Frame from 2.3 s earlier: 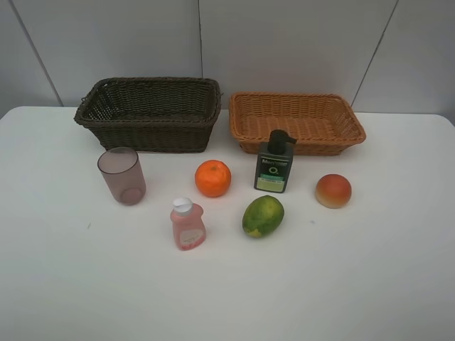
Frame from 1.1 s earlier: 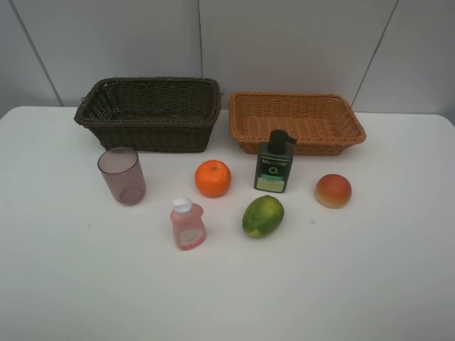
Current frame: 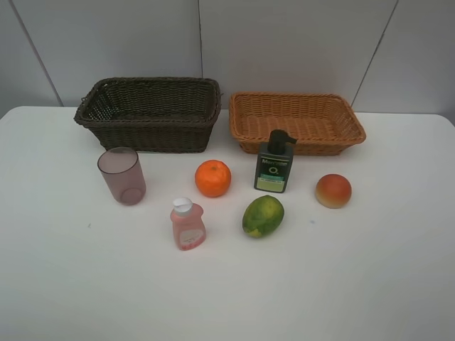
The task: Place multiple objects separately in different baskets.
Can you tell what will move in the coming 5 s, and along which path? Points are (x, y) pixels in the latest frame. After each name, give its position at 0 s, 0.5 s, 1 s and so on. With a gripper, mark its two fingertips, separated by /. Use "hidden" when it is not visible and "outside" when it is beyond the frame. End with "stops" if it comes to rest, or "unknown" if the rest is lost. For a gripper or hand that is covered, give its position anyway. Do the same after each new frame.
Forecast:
red-yellow peach: (333, 191) (333, 191) (333, 191) (333, 191) (333, 191) (333, 191) (334, 191) (340, 187) (355, 152) (338, 99) (312, 110)
black robot gripper: outside (413, 154)/(454, 143) (338, 166)/(391, 153) (313, 173)/(364, 168) (317, 181)/(367, 177) (313, 188)/(361, 185) (312, 194)/(356, 191) (322, 191)/(359, 183) (333, 159)/(374, 146) (317, 106)/(356, 92) (294, 116)/(328, 104)

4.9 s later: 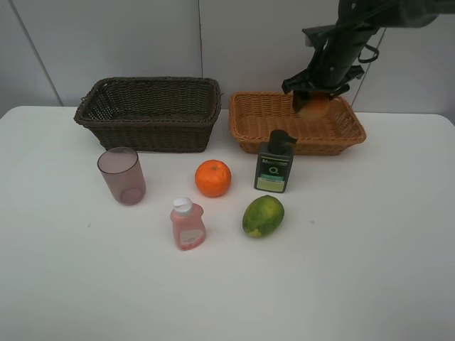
red-yellow peach: (314, 105) (305, 124) (301, 128) (301, 128) hidden hidden hidden hidden hidden hidden hidden
black robot gripper: (296, 112)/(331, 100) (287, 129)/(321, 118) (279, 117)/(317, 104) (268, 99)/(305, 76) (270, 141)/(288, 112) (272, 186)/(270, 149) (275, 231)/(252, 187) (277, 237)/(248, 198) (277, 241)/(249, 206) (274, 237)/(252, 210) (274, 237)/(252, 210)

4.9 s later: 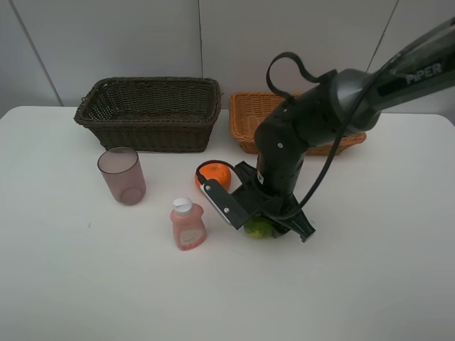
green mango: (264, 217) (250, 187) (228, 139) (259, 76) (288, 81) (280, 102) (281, 115) (276, 117) stops
black robot gripper: (274, 237)/(252, 210) (259, 212)/(244, 179) (233, 169)/(231, 129) (240, 95)/(274, 73) (271, 95)/(304, 81) (264, 112)/(294, 102) (262, 113)/(298, 102) (252, 120)/(279, 99) (259, 139)/(276, 111) (271, 161)/(279, 126) (279, 176)/(280, 139)

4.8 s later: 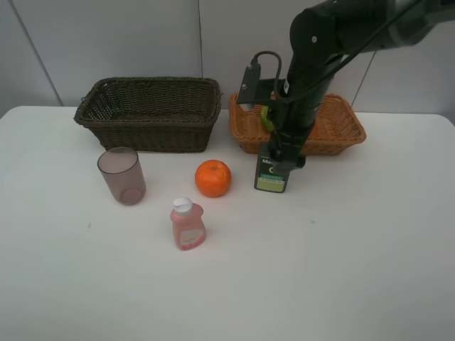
black pump bottle with green label: (274, 163) (274, 162) (275, 159) (275, 158) (280, 146) (261, 107) (236, 87) (204, 83) (181, 85) (183, 100) (185, 106)
black robot gripper: (279, 175)/(281, 135) (279, 178)/(279, 145) (279, 180)/(279, 152) (279, 180)/(279, 153) (285, 163)/(284, 137) (255, 115)/(272, 99) (221, 89)/(252, 78) (188, 88)/(217, 77) (165, 93)/(191, 84) (168, 109)/(194, 101) (171, 103)/(204, 93)

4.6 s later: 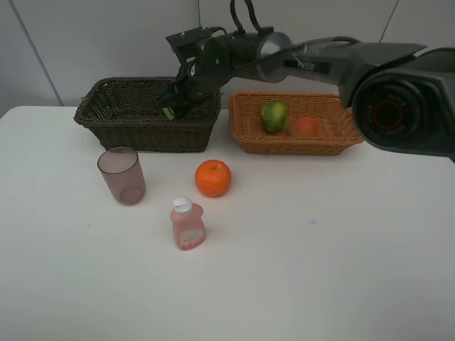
black pump bottle with green label: (183, 102) (186, 106) (188, 111) stops
black robot gripper: (168, 111)/(194, 103) (171, 102)/(205, 91) (175, 94)/(216, 80) (179, 112)/(226, 101) (182, 139)/(232, 131) (184, 165)/(238, 161) (187, 166)/(240, 165) (188, 167)/(240, 168) (186, 169)/(237, 171) (186, 171)/(236, 173) (190, 183)/(237, 184)

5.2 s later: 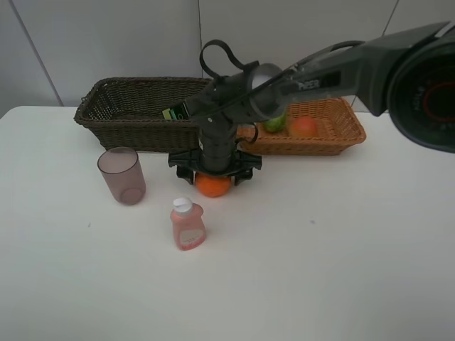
orange: (213, 178) (213, 179) (214, 179) (215, 177) (234, 156) (272, 121) (281, 105) (265, 115) (255, 125) stops
black robot gripper: (192, 184)/(235, 185) (193, 184)/(234, 185) (194, 184)/(233, 185) (195, 183)/(233, 182) (214, 164)/(254, 157) (252, 129)/(293, 120) (261, 110)/(301, 106) (246, 114)/(286, 110) (241, 115)/(284, 113) (259, 118)/(305, 116) (326, 131)/(378, 133)

